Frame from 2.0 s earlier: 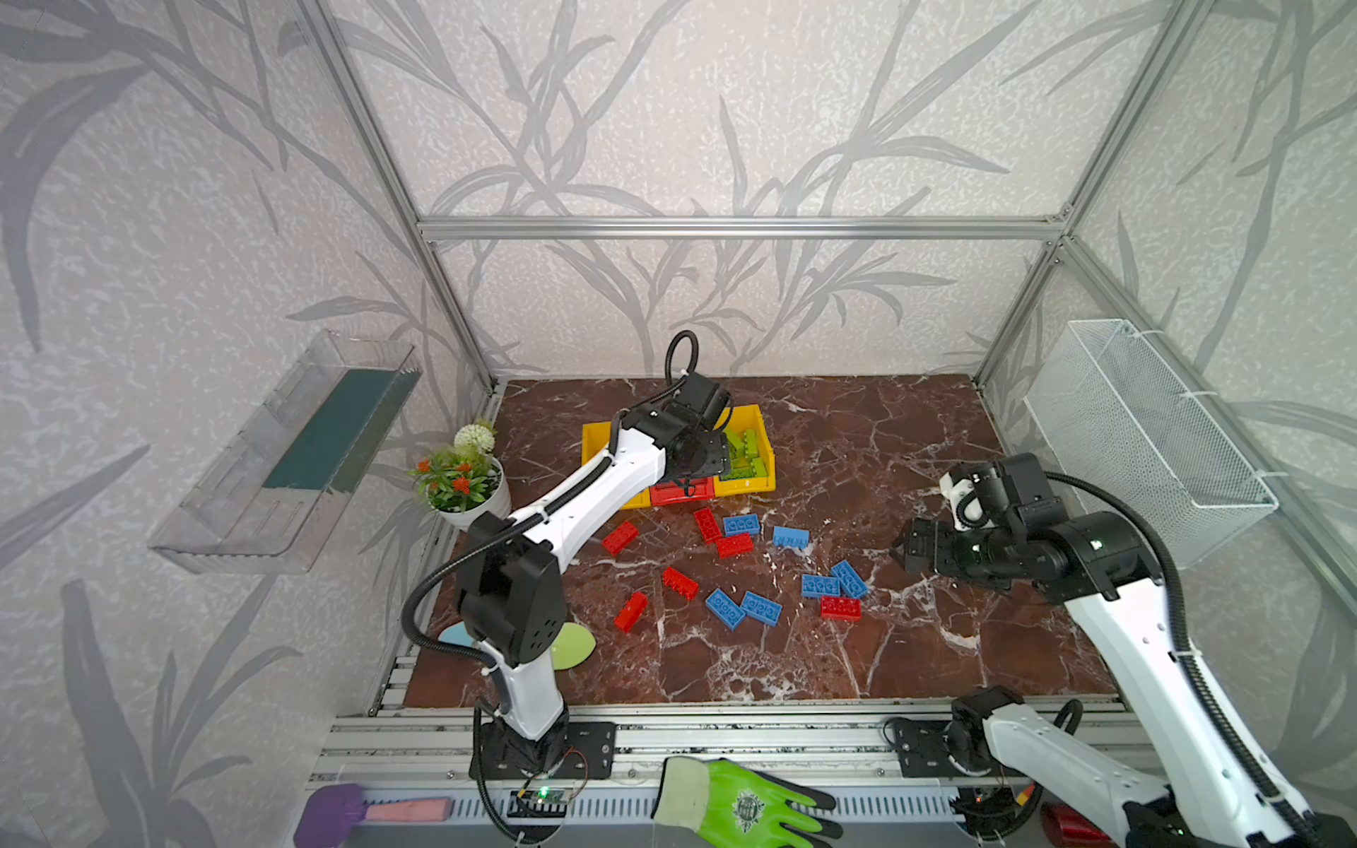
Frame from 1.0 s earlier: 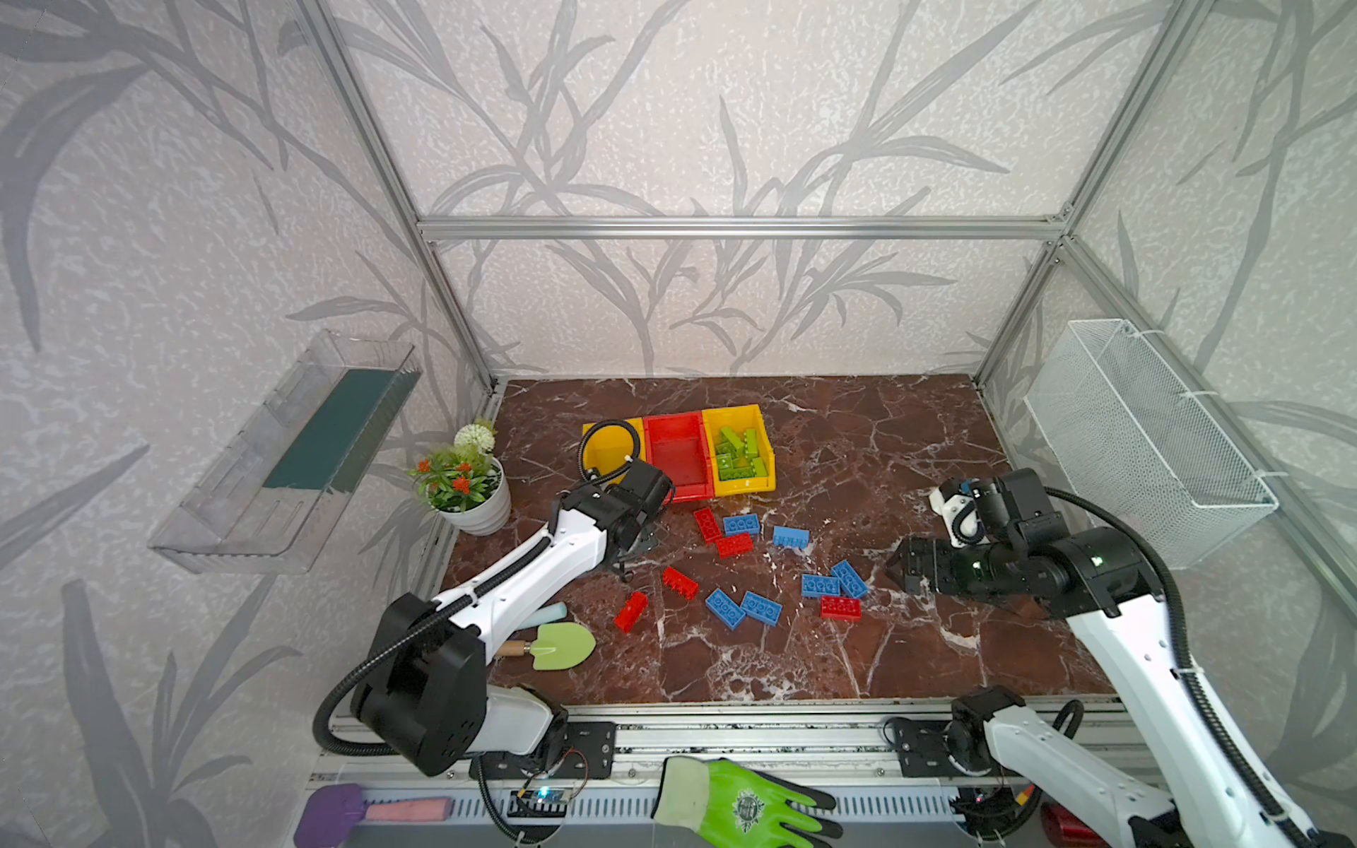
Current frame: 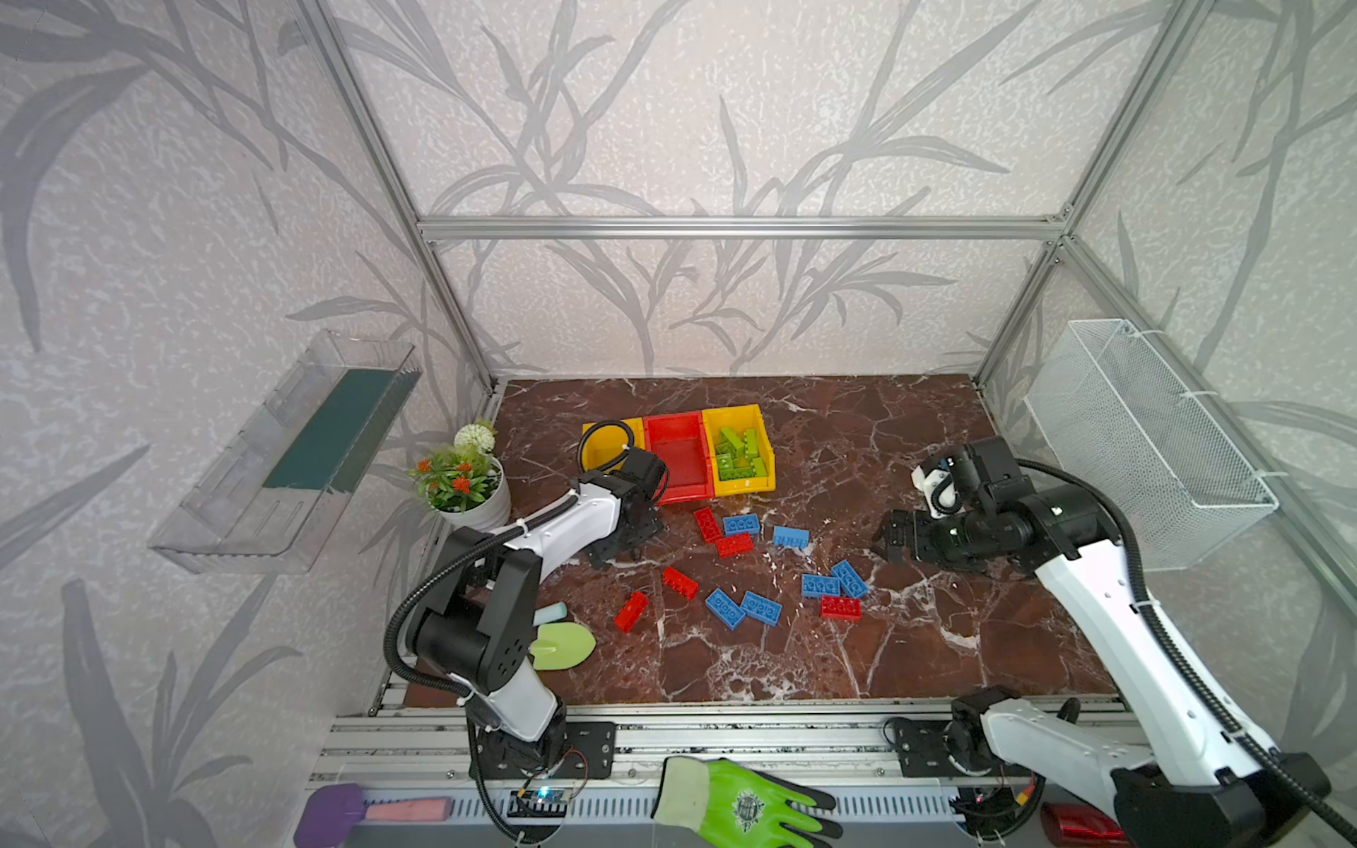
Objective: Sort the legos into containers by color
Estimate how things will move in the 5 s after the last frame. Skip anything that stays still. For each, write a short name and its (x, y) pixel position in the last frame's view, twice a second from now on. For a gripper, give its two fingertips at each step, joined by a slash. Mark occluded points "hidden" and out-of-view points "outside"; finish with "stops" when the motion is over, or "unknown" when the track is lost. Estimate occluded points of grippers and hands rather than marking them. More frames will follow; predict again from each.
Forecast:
robot's left gripper: (600, 554)/(641, 530) (604, 556)/(641, 532) (606, 549)/(636, 527) (607, 555)/(633, 537) (610, 469)/(637, 453) (603, 460)/(630, 447) (606, 458)/(635, 445) (605, 459)/(638, 444) (602, 465)/(637, 448) (607, 540)/(648, 527) (597, 619)/(638, 605)
robot's right gripper: (872, 547)/(925, 555) (862, 532)/(914, 540) (850, 519)/(902, 526) (840, 507)/(891, 513) (834, 497)/(885, 502) (834, 483)/(885, 491) (833, 482)/(884, 492) (834, 483)/(886, 494) (838, 489)/(892, 498) (840, 525)/(894, 529) (854, 577)/(909, 576)

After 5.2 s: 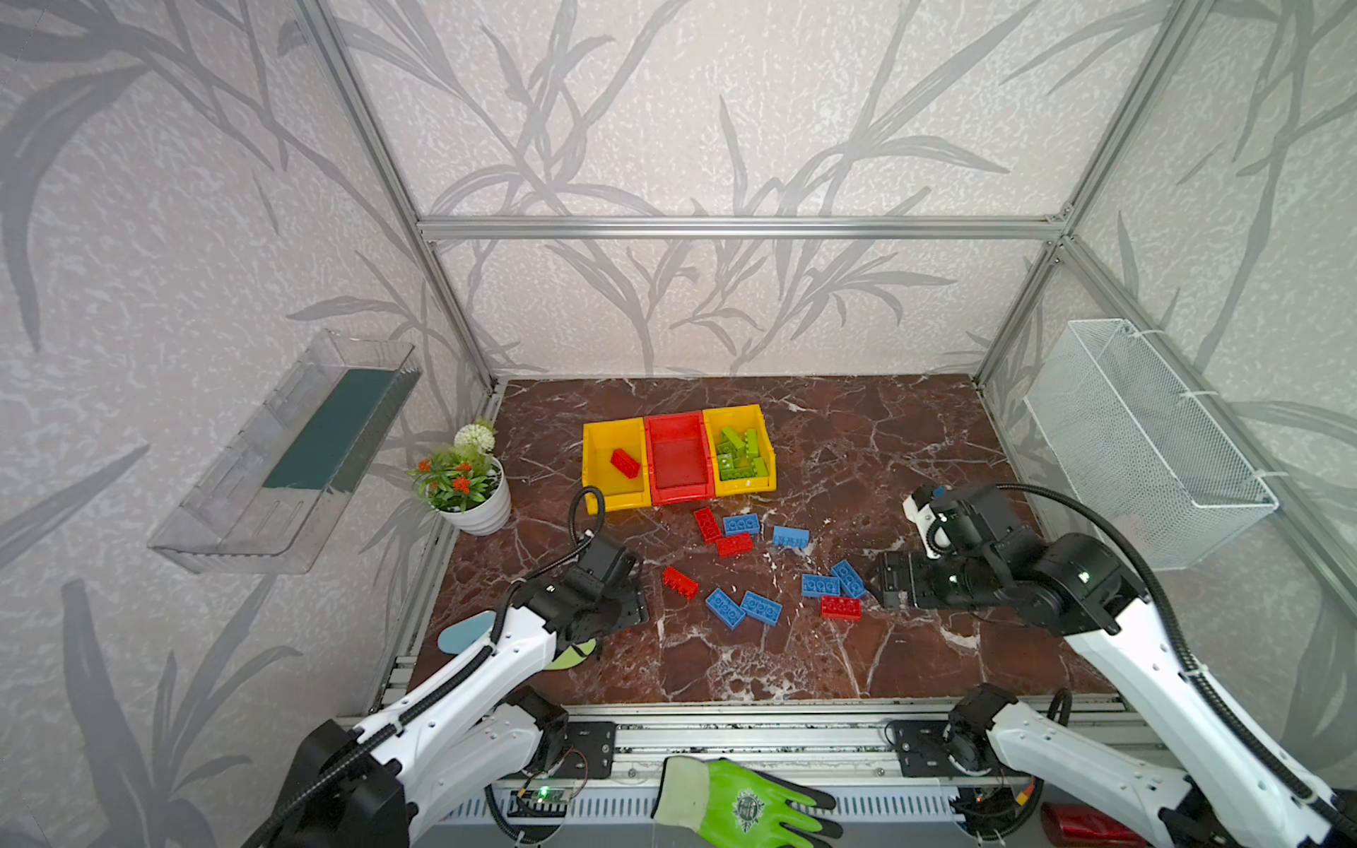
robot's left gripper: (603, 619)/(643, 606) (616, 622)/(648, 615) (632, 621)/(645, 619) (634, 594)/(646, 592) (632, 518)/(643, 516) (629, 471)/(639, 469) (624, 465)/(634, 463) (607, 466)/(641, 456) (645, 487)/(683, 479) (688, 585)/(731, 582) (693, 598)/(738, 595)
robot's right gripper: (866, 584)/(922, 583) (877, 592)/(933, 594) (877, 595)/(934, 597) (873, 594)/(930, 596) (853, 577)/(909, 578) (852, 552)/(907, 557) (845, 523)/(900, 530) (852, 521)/(908, 528) (887, 569)/(946, 574) (903, 612)/(962, 616) (912, 629)/(971, 633)

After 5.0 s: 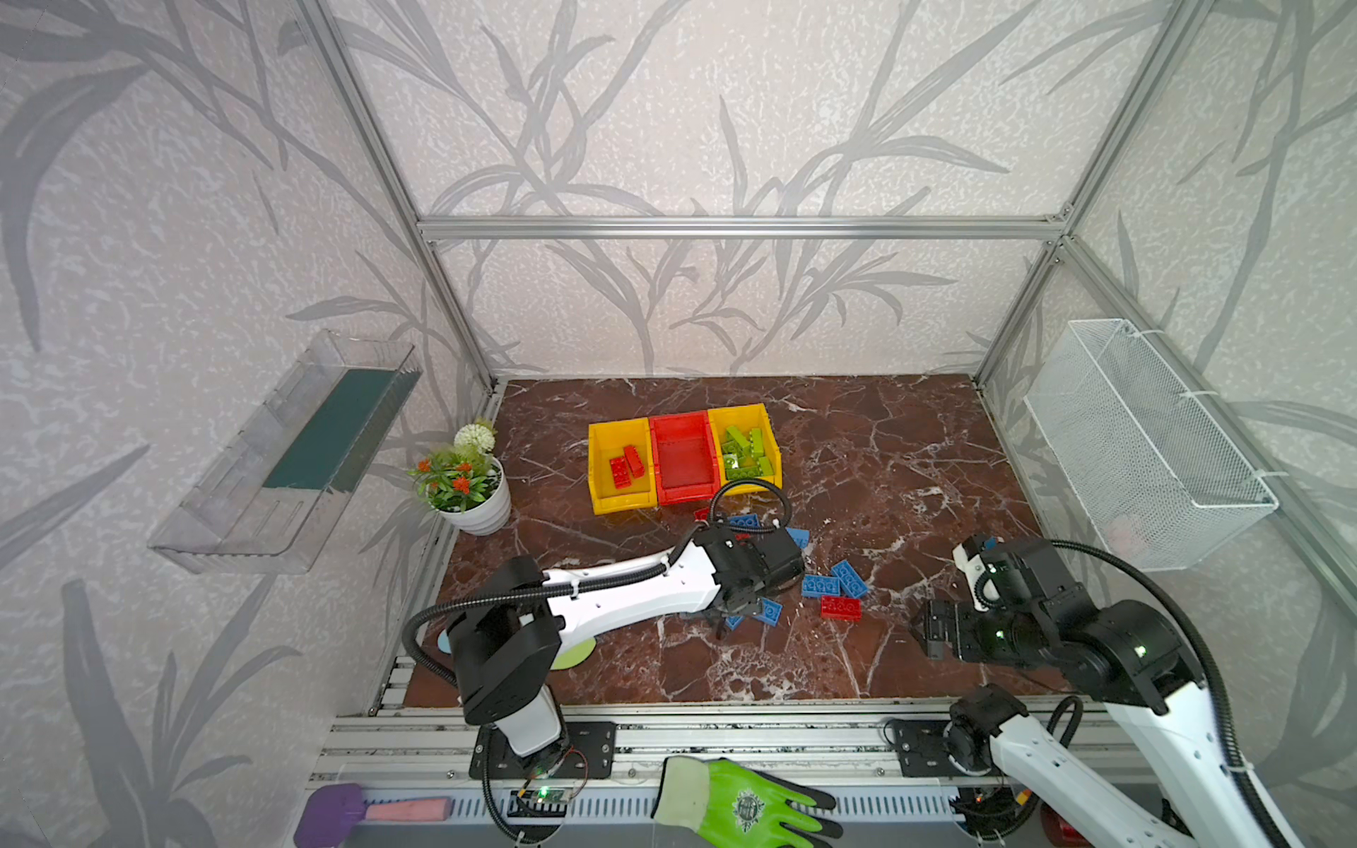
red lego brick: hidden hidden hidden (680, 583) (683, 587) hidden hidden hidden (606, 479) hidden hidden
robot's left gripper: (693, 598)/(738, 595) (664, 589)/(705, 572) (662, 586)/(701, 565) (668, 593)/(695, 577) (673, 589)/(682, 584) (642, 501)/(652, 496) (613, 471)/(623, 467) (608, 458)/(639, 446) (617, 460)/(650, 445) (663, 491)/(697, 477) (661, 494)/(695, 480)
robot's right gripper: (912, 629)/(971, 633) (911, 627)/(970, 631) (900, 617)/(959, 621) (896, 610)/(954, 612) (890, 599)/(948, 600) (878, 576)/(936, 580) (852, 525)/(908, 532) (849, 508)/(906, 518) (865, 514)/(926, 519) (881, 540)/(942, 545) (875, 552)/(934, 555)

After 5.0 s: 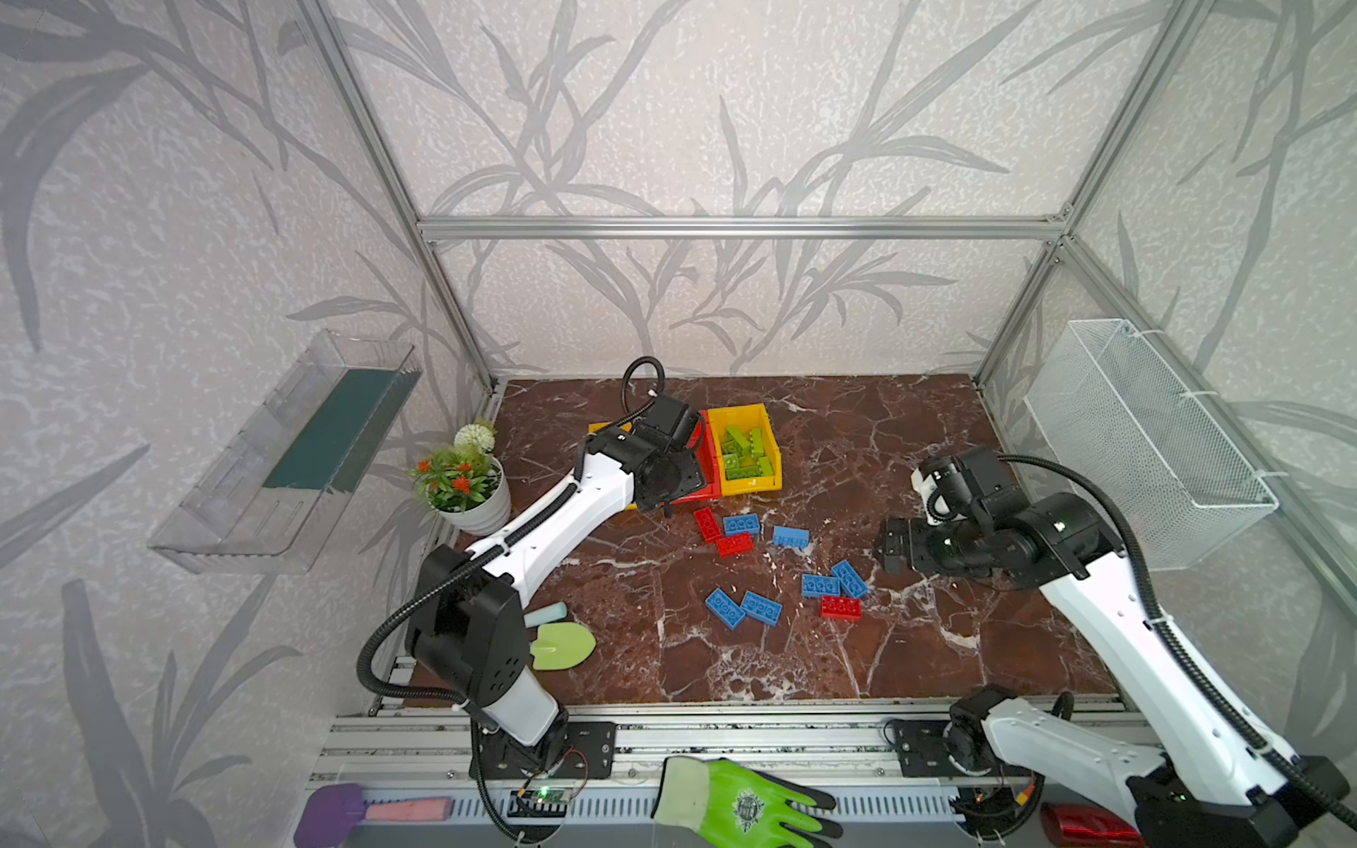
red lego brick: (708, 524) (708, 524) (708, 524) (708, 524) (708, 524) hidden hidden (615, 471) stops
robot's left gripper: (661, 494)/(695, 480) (668, 511)/(700, 496) (685, 532)/(715, 518) (691, 529)/(721, 517) (692, 534)/(720, 522) (697, 537)/(709, 532) (669, 510)/(682, 505) (615, 467)/(627, 461) (610, 472)/(641, 458) (669, 497)/(712, 490) (711, 566)/(755, 574)
robot's right gripper: (875, 552)/(934, 555) (875, 558)/(933, 562) (871, 559)/(928, 562) (871, 561)/(929, 562) (873, 563)/(931, 564) (874, 563)/(933, 564) (878, 559)/(937, 564) (856, 536)/(911, 544) (846, 517)/(896, 525) (869, 554)/(920, 560) (907, 636)/(960, 641)

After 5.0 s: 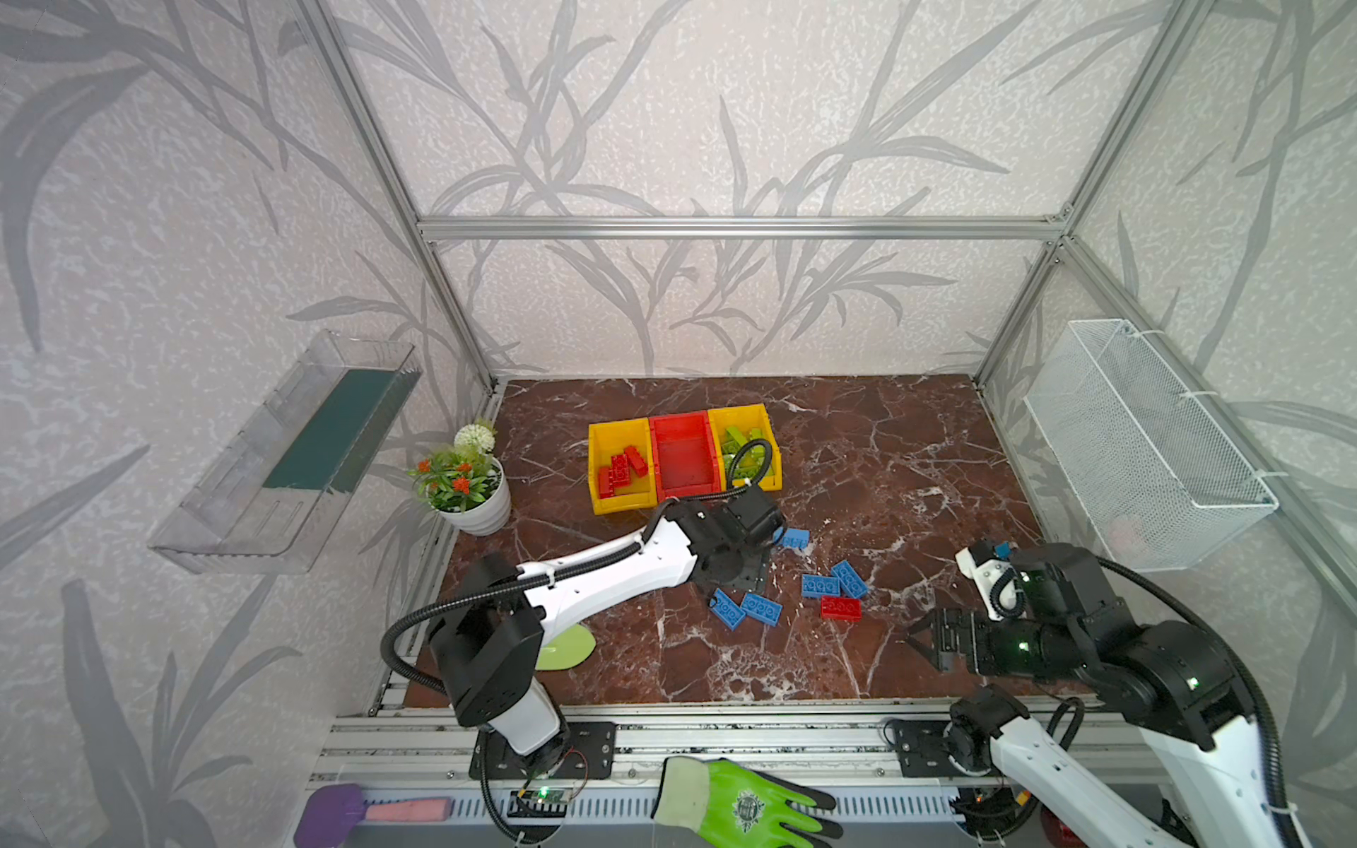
robot's left gripper: (711, 566)/(755, 574) (706, 555)/(753, 559) (711, 558)/(760, 552) (708, 555)/(750, 545) (710, 554)/(740, 547) (655, 508)/(687, 496) (600, 473)/(629, 460) (599, 465)/(637, 446) (669, 486)/(714, 473) (753, 582)/(806, 580) (800, 616)/(852, 619)
robot's right gripper: (907, 636)/(960, 641) (916, 648)/(971, 654) (915, 640)/(972, 647) (914, 634)/(972, 638) (913, 629)/(971, 632) (895, 605)/(952, 609) (864, 555)/(919, 565) (859, 540)/(915, 550) (888, 568)/(947, 580) (959, 598)/(1030, 624) (971, 593)/(1044, 617)

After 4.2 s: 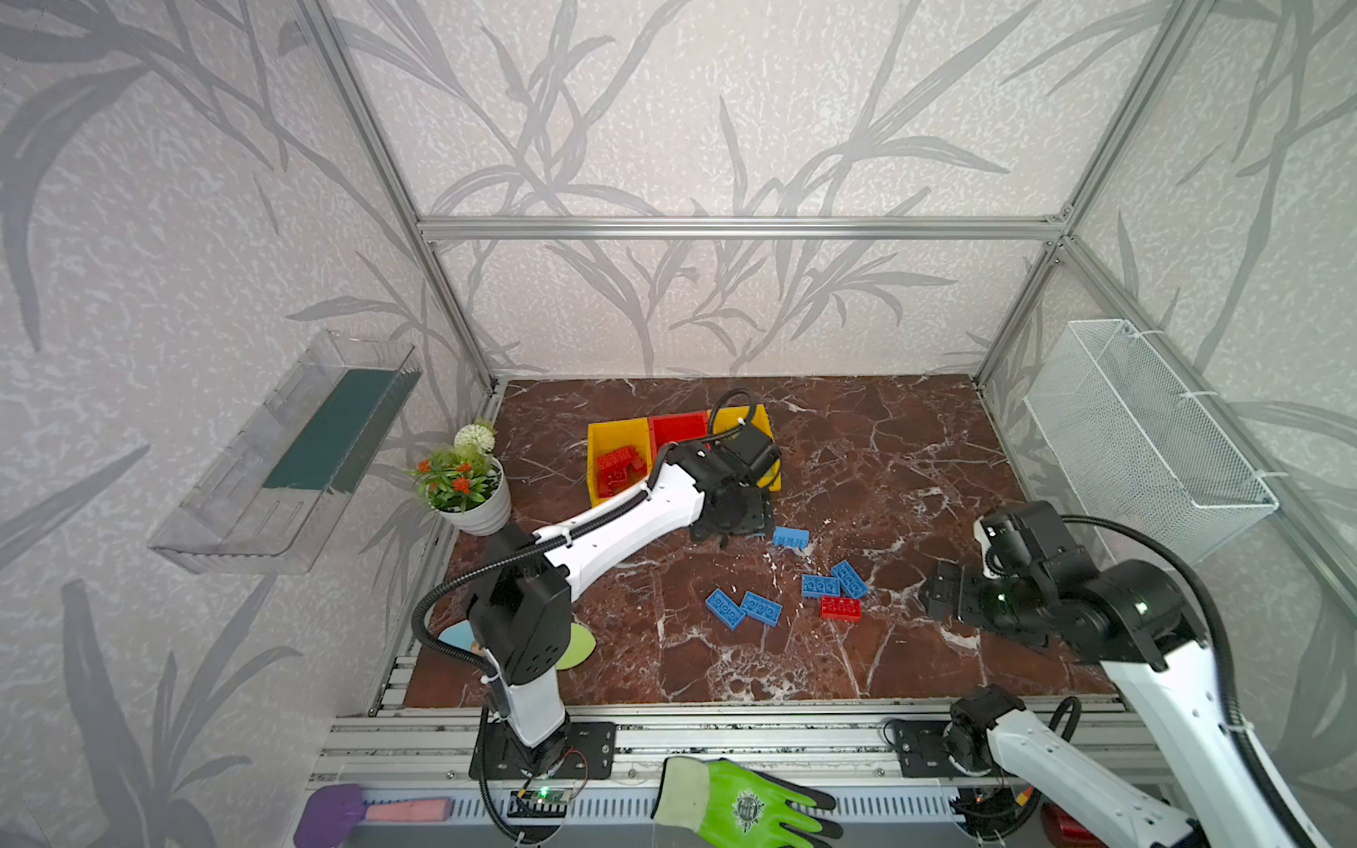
red lego brick: (840, 606) hidden hidden hidden hidden hidden hidden hidden (608, 445) stops
robot's left gripper: (713, 529)/(761, 521) (780, 602)/(834, 604) (820, 610)/(875, 615) (818, 609)/(871, 615) (811, 606)/(861, 611) (819, 610)/(852, 614) (792, 582)/(826, 585) (651, 474)/(682, 465) (596, 454)/(624, 442) (598, 448)/(630, 433) (603, 456)/(642, 436)
robot's right gripper: (922, 594)/(986, 612) (970, 590)/(1041, 616) (970, 593)/(1043, 617) (969, 590)/(1041, 614) (967, 590)/(1039, 614) (965, 591)/(1037, 614) (957, 596)/(1026, 619) (916, 553)/(977, 577) (855, 520)/(912, 537) (858, 512)/(914, 534) (876, 526)/(934, 547)

